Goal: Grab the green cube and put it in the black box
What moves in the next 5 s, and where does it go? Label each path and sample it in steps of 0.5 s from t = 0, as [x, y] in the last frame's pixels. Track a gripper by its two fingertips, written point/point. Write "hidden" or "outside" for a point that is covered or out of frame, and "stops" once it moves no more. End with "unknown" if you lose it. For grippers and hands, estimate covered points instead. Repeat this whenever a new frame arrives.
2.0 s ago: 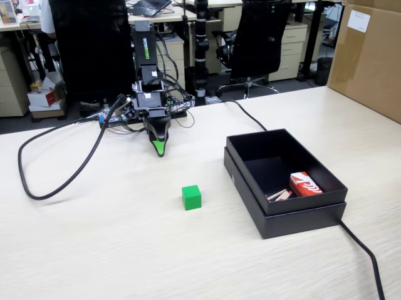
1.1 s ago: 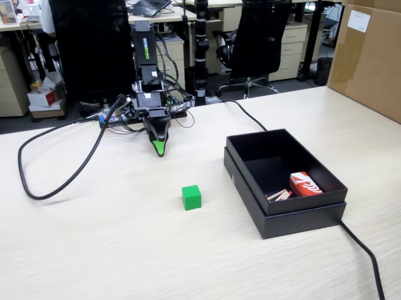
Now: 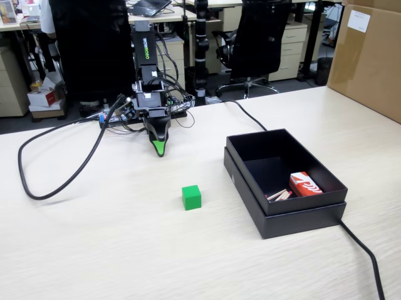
black robot gripper: [161, 156]/[161, 140] [161, 156]/[161, 140] [161, 156]/[161, 140] [161, 156]/[161, 140] [161, 155]/[162, 141] [161, 154]/[163, 143] [162, 152]/[164, 145] [173, 146]/[178, 139] [186, 177]/[195, 180] [188, 195]/[195, 201] [189, 197]/[196, 207]

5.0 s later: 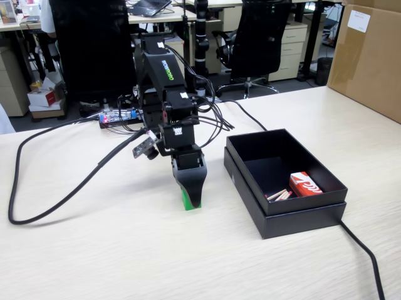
green cube: [192, 197] [194, 178] [227, 143] [269, 138] [266, 160] [265, 169] stops
black robot gripper: [189, 197]/[196, 207] [192, 180]/[197, 187] [224, 146]/[234, 150] [264, 141]/[282, 142] [261, 159]/[280, 161] [230, 148]/[245, 144] [181, 118]/[186, 104] [172, 134]/[176, 118] [163, 151]/[165, 133] [159, 157]/[161, 138] [159, 157]/[161, 137]

